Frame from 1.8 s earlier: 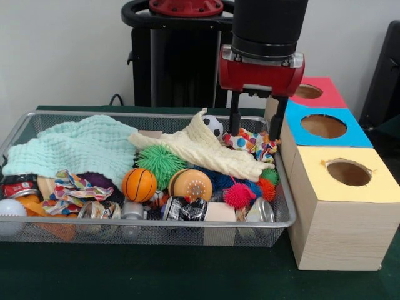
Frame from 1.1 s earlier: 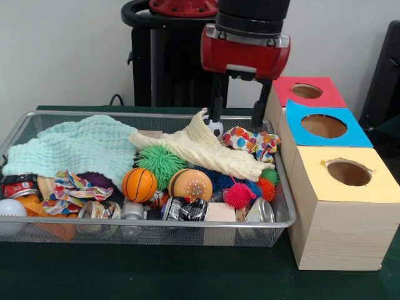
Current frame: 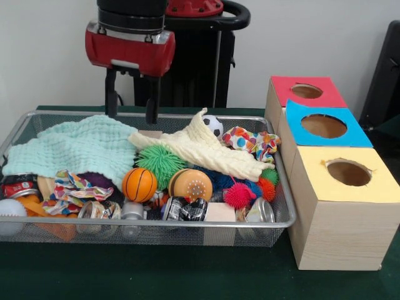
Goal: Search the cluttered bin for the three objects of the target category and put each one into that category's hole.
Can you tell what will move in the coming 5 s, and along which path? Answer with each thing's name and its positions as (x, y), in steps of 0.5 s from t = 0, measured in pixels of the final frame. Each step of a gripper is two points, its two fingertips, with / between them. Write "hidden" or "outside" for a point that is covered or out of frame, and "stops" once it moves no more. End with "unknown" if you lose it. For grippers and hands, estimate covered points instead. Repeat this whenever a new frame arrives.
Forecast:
gripper: (141, 121)/(111, 116) (159, 130)/(131, 127) (167, 134)/(139, 133) (153, 131)/(125, 130) (131, 126)/(103, 124) (116, 125)/(88, 123) (153, 132)/(123, 131) (231, 139)/(203, 140) (270, 136)/(243, 139) (256, 138)/(228, 140) (213, 145)/(184, 146)

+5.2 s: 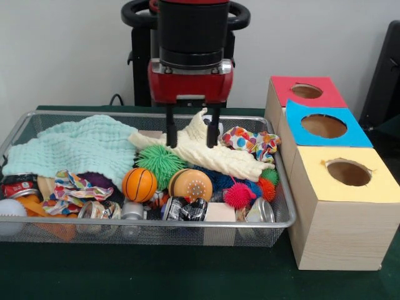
gripper: (198, 146)/(169, 147) (159, 152)/(128, 152) (127, 159)/(96, 158) (105, 161)/(75, 159) (101, 165)/(71, 163) (103, 166)/(74, 164) (106, 172)/(78, 170) (111, 179)/(84, 177) (115, 182)/(88, 181) (109, 178)/(81, 176) (98, 166)/(69, 164)

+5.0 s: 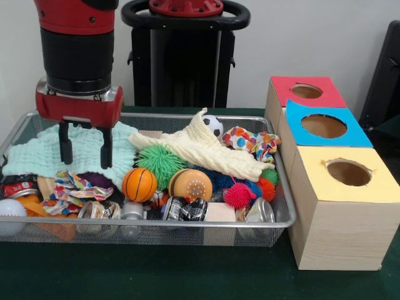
crumpled polka-dot paper: (72, 193) (72, 193) (72, 193) (73, 194) (73, 194) (73, 193) (73, 193) (73, 194) (73, 194) (74, 196) (86, 201)
gripper: (97, 166)/(68, 163) (96, 173)/(68, 170) (93, 189)/(66, 186) (95, 197)/(69, 194) (74, 194)/(74, 194) (73, 185)/(65, 184) (85, 183)/(59, 179) (88, 186)/(63, 182) (91, 185)/(66, 181) (96, 190)/(72, 187) (95, 200)/(91, 200)

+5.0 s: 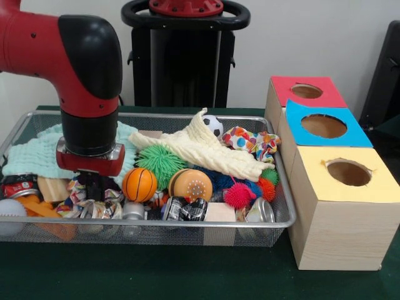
crumpled polka-dot paper: (86, 201) (85, 200) (76, 188) (77, 179) (82, 175) (96, 164) (113, 156) (142, 159) (177, 163) (201, 164) (217, 159)
gripper: (95, 200)/(91, 199) (91, 201)/(91, 201) (84, 184)/(84, 184) (78, 167)/(78, 167) (81, 164)/(81, 164) (96, 150)/(96, 150) (110, 141)/(110, 141) (143, 144)/(143, 144) (178, 148)/(178, 148) (204, 149)/(204, 149) (218, 144)/(218, 144)

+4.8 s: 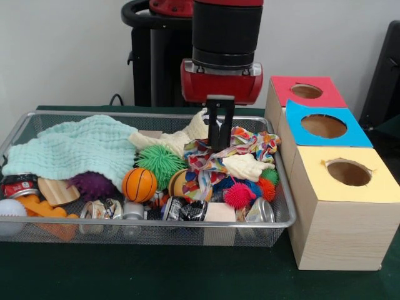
crumpled polka-dot paper: (212, 163) (226, 153) (243, 149) (264, 148) (278, 146) (285, 144) (290, 142) (298, 140) (308, 135) (317, 132) (327, 131)
gripper: (217, 145)/(217, 145) (231, 134)/(231, 134) (254, 131)/(254, 131) (273, 132)/(273, 132) (286, 129)/(286, 129) (291, 126)/(291, 126) (296, 126)/(296, 126) (307, 123)/(307, 123) (318, 124)/(318, 124) (329, 126)/(329, 126) (337, 117)/(337, 117)

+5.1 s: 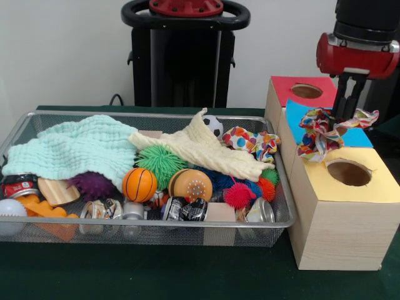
crumpled polka-dot paper: (329, 131) (321, 124) (315, 126) (323, 131) (332, 132) (338, 131) (341, 132) (343, 139) (344, 141) (349, 141) (362, 146)
gripper: (337, 117)/(337, 117) (326, 107)/(326, 107) (318, 106)/(318, 106) (328, 113)/(328, 113) (339, 113)/(339, 113) (343, 113)/(343, 113) (349, 113)/(349, 113) (351, 119)/(351, 119) (351, 127)/(351, 127) (356, 126)/(356, 126) (369, 127)/(369, 127)

